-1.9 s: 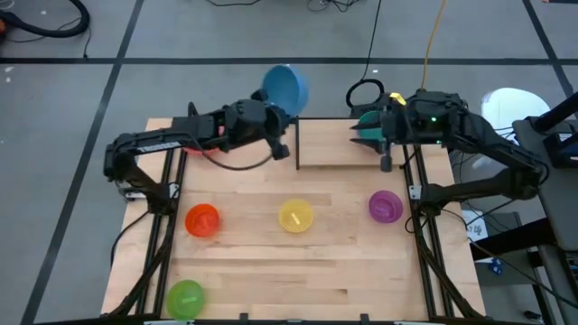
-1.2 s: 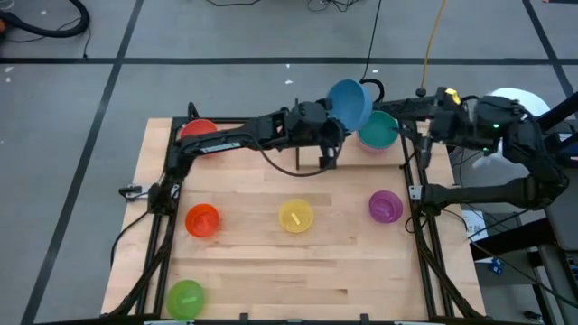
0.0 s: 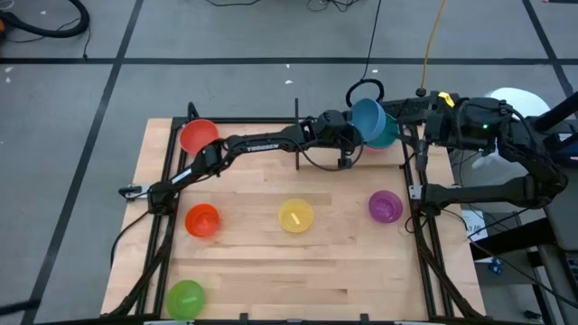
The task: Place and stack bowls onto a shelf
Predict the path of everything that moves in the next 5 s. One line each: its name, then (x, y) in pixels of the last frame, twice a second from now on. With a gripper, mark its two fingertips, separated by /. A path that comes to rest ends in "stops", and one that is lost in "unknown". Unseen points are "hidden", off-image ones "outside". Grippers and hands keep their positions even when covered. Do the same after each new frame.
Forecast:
robot's right gripper: (387, 133)/(389, 123) (382, 131)/(385, 122) (373, 125)/(376, 117) (376, 138)/(375, 131) (373, 141)/(371, 134) (376, 133)/(376, 133) (380, 134)/(380, 134) (381, 127)/(381, 127) (386, 121)/(386, 118) (390, 117)/(392, 111) (392, 113)/(394, 108)

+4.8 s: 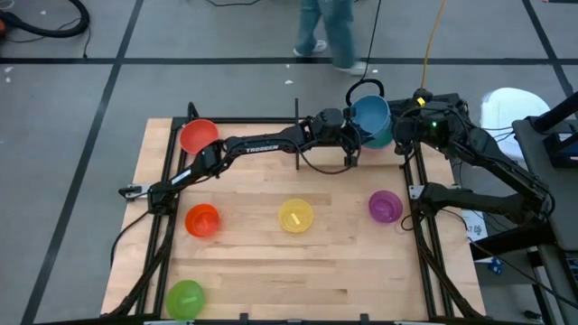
blue bowl: (369, 117) (369, 124) (368, 125) (369, 125) (369, 125) (368, 125) (370, 121) (374, 117) (370, 124) (366, 129) (365, 131)
robot's left gripper: (375, 135)/(375, 138) (374, 142)/(374, 145) (375, 141)/(375, 143) (375, 141)/(375, 143) (374, 141)/(374, 144) (374, 142)/(374, 144) (375, 140)/(375, 143) (376, 129)/(376, 132) (371, 125)/(371, 128) (370, 125)/(371, 128) (365, 119)/(365, 121)
robot's right gripper: (391, 115)/(393, 110) (394, 112)/(397, 107) (395, 112)/(397, 107) (392, 118)/(394, 112) (381, 134)/(382, 128) (377, 139)/(377, 134) (379, 137)/(379, 137) (379, 138)/(379, 138) (376, 145)/(376, 145) (372, 144)/(371, 141) (368, 144)/(367, 138)

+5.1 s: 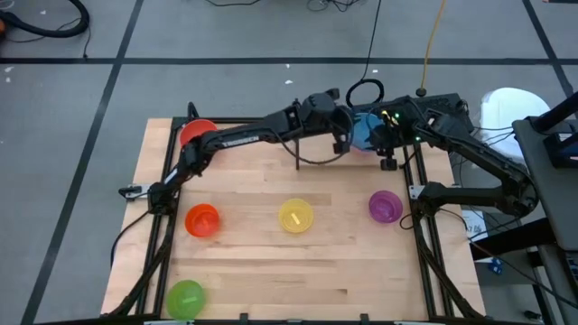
coral red bowl: (199, 137) (199, 137) (199, 137) (199, 137) (199, 137) (199, 137) (199, 137) (199, 137) (199, 137) (197, 138) (219, 145)
robot's left gripper: (359, 116)/(360, 118) (293, 108)/(294, 110) (245, 102)/(247, 104) (227, 124)/(229, 125) (210, 141)/(212, 142) (215, 141)/(217, 143) stops
robot's right gripper: (366, 147)/(366, 141) (366, 142)/(366, 137) (370, 138)/(370, 132) (373, 138)/(373, 131) stops

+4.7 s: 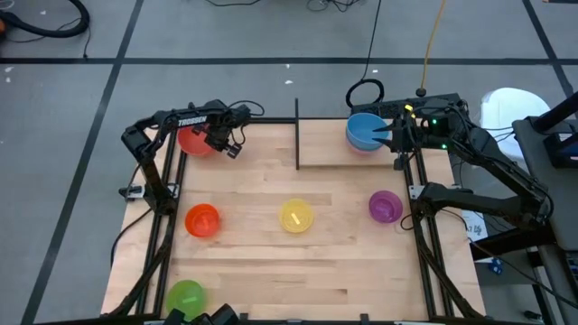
coral red bowl: (196, 138) (234, 150) (273, 161) (298, 178) (302, 191) (301, 196) (302, 195) (303, 194) (314, 173) (332, 140) (351, 119)
robot's left gripper: (214, 148)/(214, 148) (227, 142)/(228, 143) (271, 176)/(271, 176) (291, 200)/(291, 200) (295, 212)/(295, 213) (297, 215)/(297, 215) (296, 216)/(296, 216) (299, 209)/(299, 212) (301, 196)/(300, 203) (301, 167)/(300, 175) (297, 160)/(296, 168)
robot's right gripper: (373, 137)/(374, 131) (375, 135)/(376, 129) (370, 148)/(370, 142) (346, 170)/(344, 164) (327, 182)/(324, 177) (319, 193)/(315, 188) (319, 205)/(315, 201) (318, 204)/(317, 204) (319, 195)/(319, 195) (331, 174)/(331, 174) (360, 131)/(360, 131)

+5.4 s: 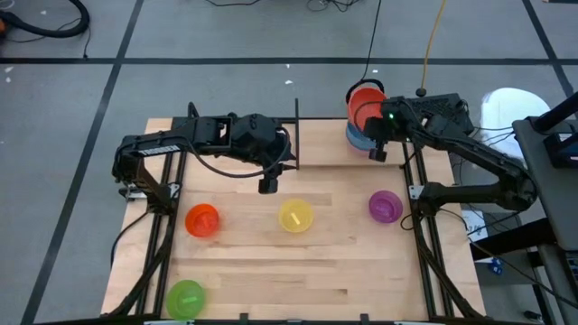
coral red bowl: (368, 109) (372, 122) (373, 125) stops
translucent yellow bowl: (295, 216) (295, 216) (295, 216) (295, 216) (295, 216) (295, 216) (296, 216) (303, 211) (322, 185) (322, 151) (324, 139)
robot's left gripper: (297, 159)/(296, 167) (293, 161)/(292, 169) (292, 161)/(292, 169) (273, 170)/(274, 177) (280, 208)/(279, 215) (291, 223)/(289, 230) (294, 230)/(292, 236) (301, 231)/(301, 231) (327, 197)/(327, 197) (326, 157)/(326, 157) (327, 152)/(327, 152)
robot's right gripper: (365, 130)/(365, 130) (370, 141)/(370, 141) (370, 141)/(371, 137) (376, 138)/(378, 130) (383, 139)/(385, 130) stops

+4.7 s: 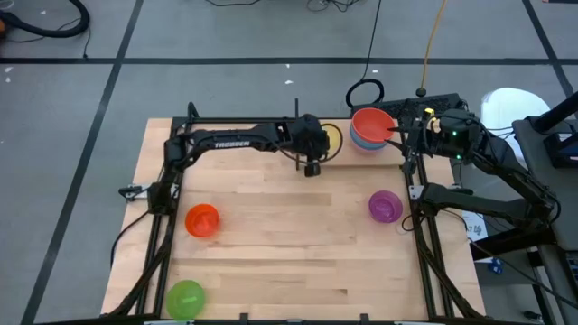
robot's left gripper: (328, 154)/(328, 154) (325, 152)/(325, 153) (329, 153)/(329, 155) (324, 145)/(324, 147) (326, 149)/(326, 150) (323, 148)/(324, 152) (339, 146)/(340, 150) (336, 138)/(336, 143) (313, 126)/(314, 132) (299, 130)/(300, 136) (295, 134)/(296, 139)
robot's right gripper: (384, 139)/(386, 130) (384, 139)/(386, 130) (384, 139)/(386, 130) (384, 139)/(386, 130) (384, 139)/(386, 130) (384, 139)/(386, 130) (385, 142)/(387, 133) (397, 184)/(396, 176) (391, 208)/(390, 201) (376, 217)/(377, 211) (371, 213)/(374, 208)

